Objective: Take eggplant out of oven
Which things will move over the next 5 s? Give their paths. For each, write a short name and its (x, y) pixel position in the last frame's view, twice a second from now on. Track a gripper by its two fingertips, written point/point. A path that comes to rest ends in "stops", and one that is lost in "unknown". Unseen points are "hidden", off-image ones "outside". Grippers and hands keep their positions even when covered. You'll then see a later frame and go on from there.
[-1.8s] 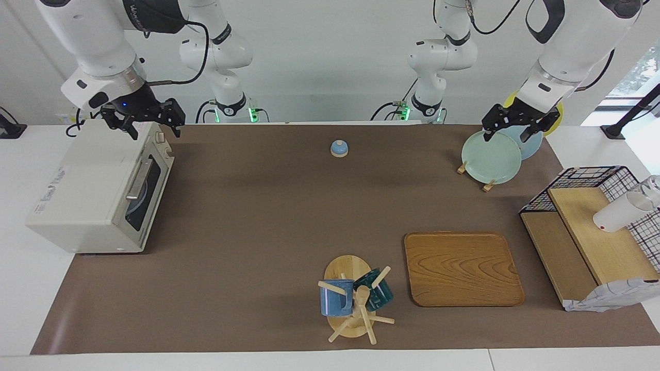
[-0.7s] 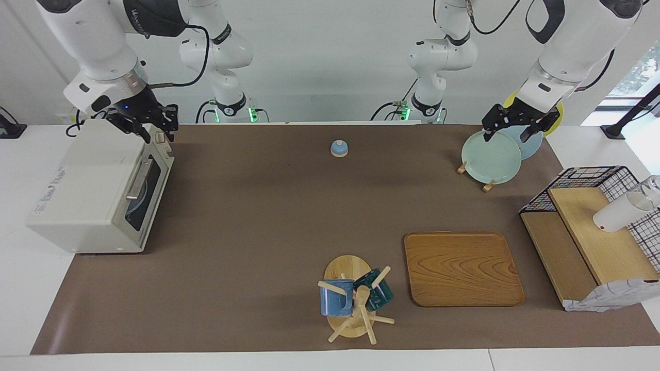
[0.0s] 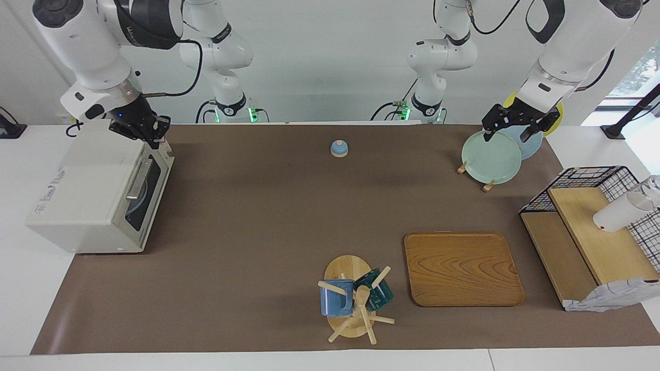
oven door with glass window: (145, 197) (145, 197) (145, 197) (145, 197) (145, 197) (145, 197) (145, 197) (145, 197) (145, 197) (153, 198) (167, 202)
robot's right gripper: (155, 146)/(156, 146) (158, 153)/(159, 153) (161, 158)/(161, 158) (158, 162)/(158, 162) (147, 172)/(148, 172) (151, 174)/(152, 174) (155, 176)/(156, 176) (139, 172)/(139, 172) (137, 176)/(138, 176) (160, 180)/(160, 180) (195, 197)/(195, 197)

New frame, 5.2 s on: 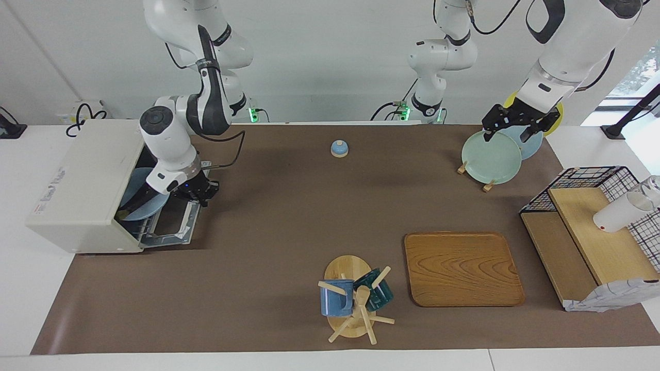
light blue plate: (141, 195) (146, 196) (148, 196) (148, 197) (152, 198) (164, 201) (198, 197) (269, 181) (321, 185) (338, 193) (346, 197)
dark purple eggplant: (140, 199) (148, 200) (148, 200) (148, 200) (153, 202) (169, 204) (204, 199) (271, 182) (325, 185) (341, 194) (350, 198)
robot's right gripper: (204, 204)/(204, 204) (214, 212)/(214, 212) (192, 194)/(207, 193) (172, 195)/(187, 195) (173, 199)/(187, 199) (178, 196)/(179, 196) (226, 189)/(226, 189) (298, 173)/(299, 173) (355, 185)/(355, 185) (372, 187)/(374, 187) (355, 192)/(363, 192)

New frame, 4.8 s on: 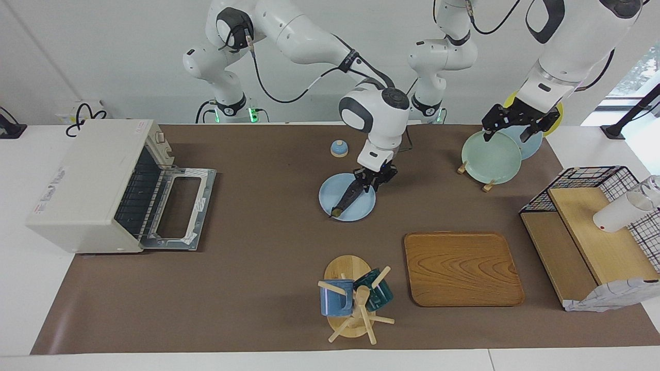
oven door with glass window: (179, 208) (179, 208) (179, 208) (179, 208) (179, 208) (179, 208) (172, 203) (154, 198) (145, 197) stops
robot's left gripper: (489, 138)/(523, 139) (489, 138)/(523, 139) (489, 138)/(523, 139) (489, 139)/(523, 139) (488, 138)/(522, 139) (484, 137)/(518, 138) (441, 144)/(476, 150) (382, 173)/(413, 184) (358, 184)/(385, 198) (351, 184)/(374, 199) (348, 183)/(370, 198)
robot's right gripper: (366, 191)/(374, 190) (316, 195)/(317, 195) (243, 211)/(244, 211) (221, 215)/(221, 215) (217, 213)/(217, 213) (210, 209)/(210, 209) (204, 202)/(204, 202) (160, 182)/(161, 182) (141, 168)/(141, 168) (146, 138)/(151, 138) (141, 139)/(176, 135)

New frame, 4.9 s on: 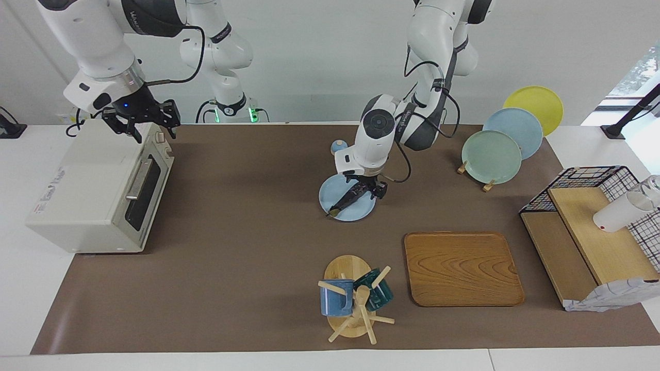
dark purple eggplant: (350, 198) (350, 198) (350, 198) (349, 198) (349, 199) (349, 201) (374, 207) (427, 226) (458, 257) (459, 273) (456, 275)
robot's left gripper: (348, 183)/(371, 198) (346, 183)/(367, 198) (346, 184)/(366, 198) (346, 185)/(363, 197) (345, 184)/(361, 196) (348, 188)/(358, 194) (362, 188)/(373, 194) (423, 206)/(436, 209) (444, 241)/(456, 242) (446, 255)/(458, 255) (439, 255)/(463, 255)
robot's right gripper: (142, 140)/(173, 136) (147, 139)/(186, 135) (142, 137)/(181, 134) (139, 137)/(179, 134) (135, 136)/(174, 134) stops

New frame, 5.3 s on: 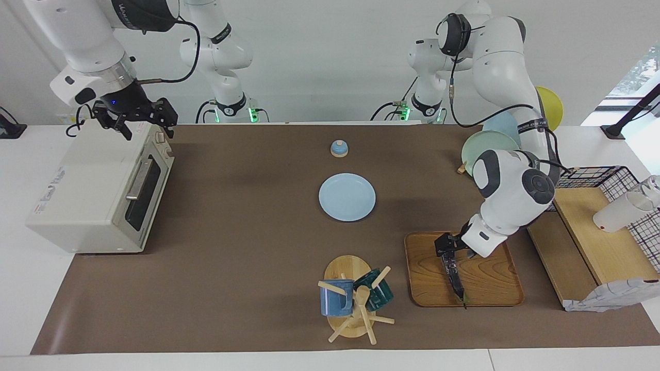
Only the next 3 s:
robot's left gripper: (440, 255)/(468, 256) (466, 228)/(499, 230) (492, 163)/(526, 165) (480, 138)/(512, 139) (478, 131)/(511, 132) stops

